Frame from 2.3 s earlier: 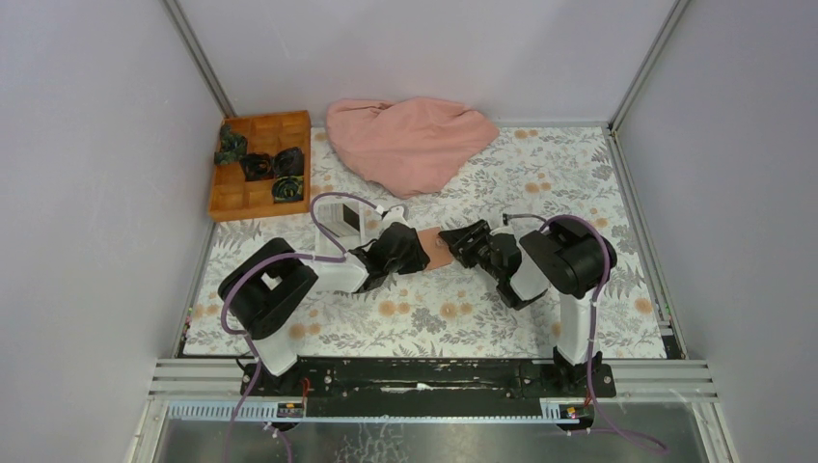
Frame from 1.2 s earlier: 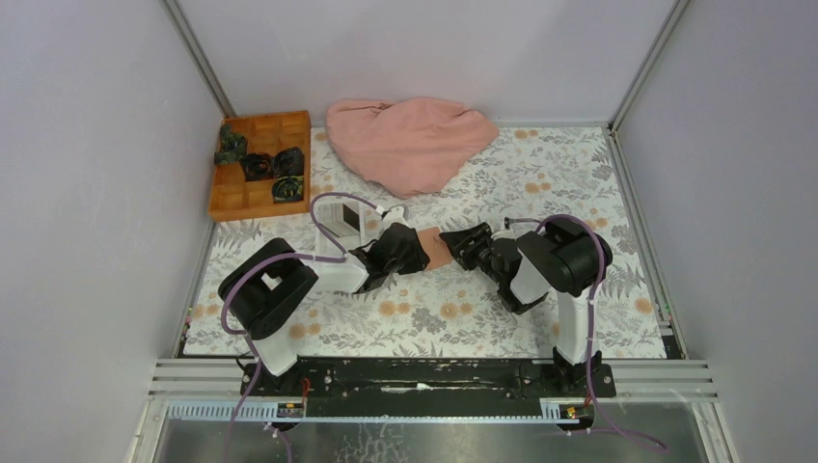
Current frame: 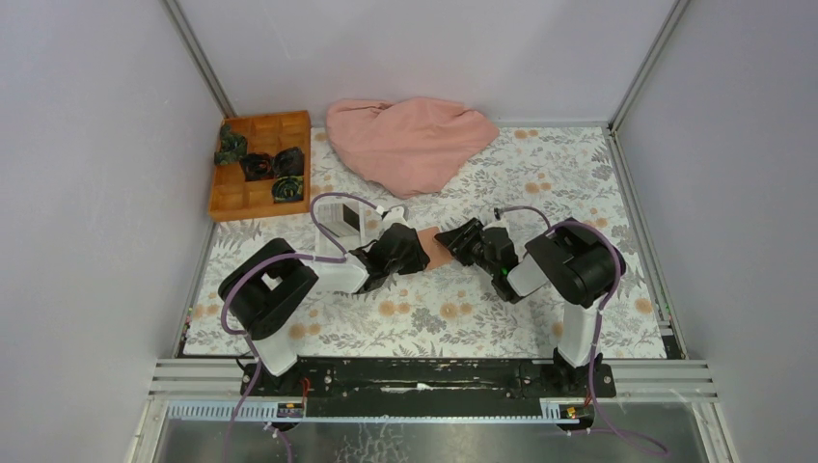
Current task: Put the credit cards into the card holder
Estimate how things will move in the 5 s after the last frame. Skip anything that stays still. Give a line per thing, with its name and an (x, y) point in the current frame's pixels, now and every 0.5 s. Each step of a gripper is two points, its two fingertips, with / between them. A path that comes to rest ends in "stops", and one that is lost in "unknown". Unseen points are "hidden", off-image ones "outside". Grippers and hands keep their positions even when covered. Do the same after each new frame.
robot's right gripper: (437, 238)/(443, 245) (437, 239)/(443, 245) (437, 240)/(443, 246) (436, 241)/(443, 246) (436, 242)/(443, 247) (436, 244)/(443, 248) (433, 255)/(445, 259) (432, 280)/(446, 283) (457, 282)/(469, 287) (464, 270)/(472, 276) (463, 266)/(469, 273)

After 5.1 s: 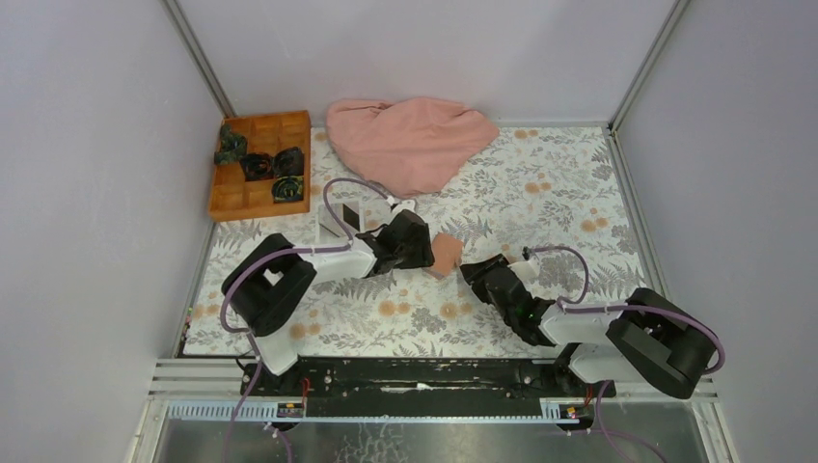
robot's right gripper: (463, 265)/(469, 273) (461, 265)/(466, 273) (460, 262)/(464, 270) (460, 257)/(463, 266) (455, 256)/(459, 264) (450, 254)/(454, 262) (448, 254)/(452, 262) (444, 252)/(449, 260) (444, 251)/(448, 259) (441, 250)/(444, 256) (437, 246)/(441, 253)

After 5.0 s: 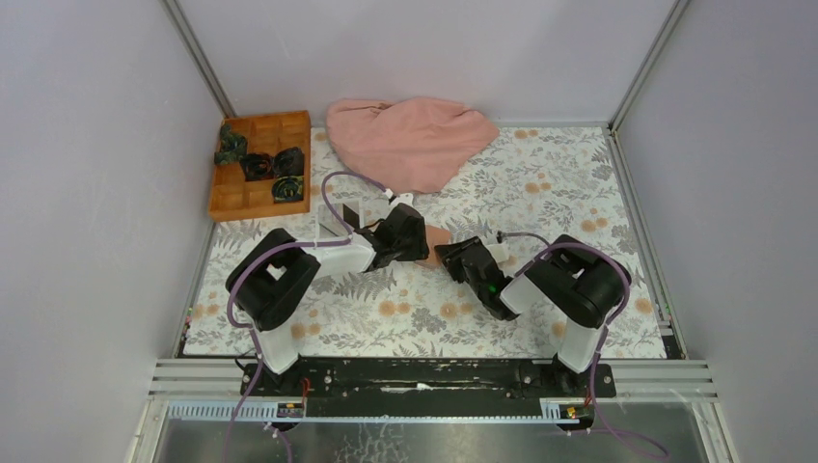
salmon leather card holder: (433, 246) (427, 242) (422, 238) (421, 237) (418, 234) (416, 232) (409, 225) (408, 220) (408, 216) (410, 218) (421, 234)
robot's left gripper: (413, 250)/(429, 250) (411, 248)/(425, 247) (408, 243)/(422, 243) (406, 241)/(421, 240) (406, 240)/(420, 239) (403, 238)/(416, 236) (401, 235)/(412, 234) (398, 231)/(410, 229) (396, 225)/(408, 223) (395, 225)/(409, 223) (402, 243)/(422, 242)
robot's right gripper: (437, 246)/(441, 253) (433, 240)/(438, 248) (428, 235)/(434, 242) (426, 233)/(432, 240) (425, 233)/(431, 239) (421, 230)/(427, 236) (416, 227)/(423, 232) (413, 224)/(420, 228) (413, 219)/(417, 222) (412, 216)/(420, 222) (424, 237)/(437, 245)

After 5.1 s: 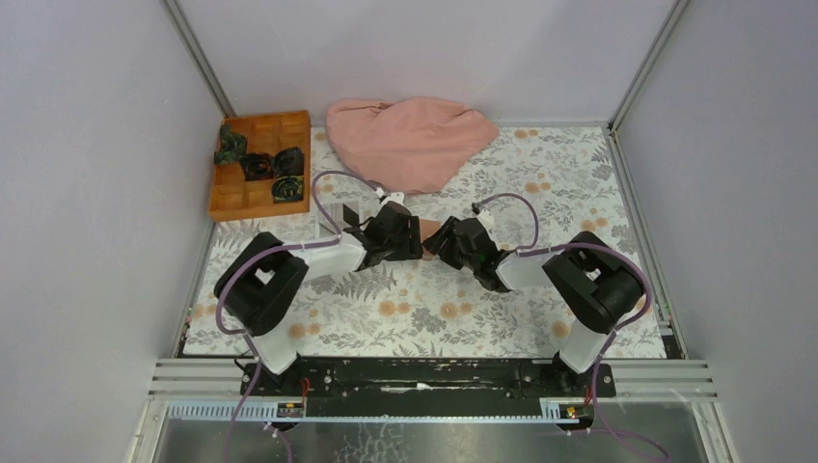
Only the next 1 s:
robot's left gripper: (400, 249)/(422, 248) (393, 226)/(418, 225) (364, 244)/(390, 241)
robot's right gripper: (425, 243)/(439, 251) (450, 241)/(472, 248) (483, 233)/(512, 241)

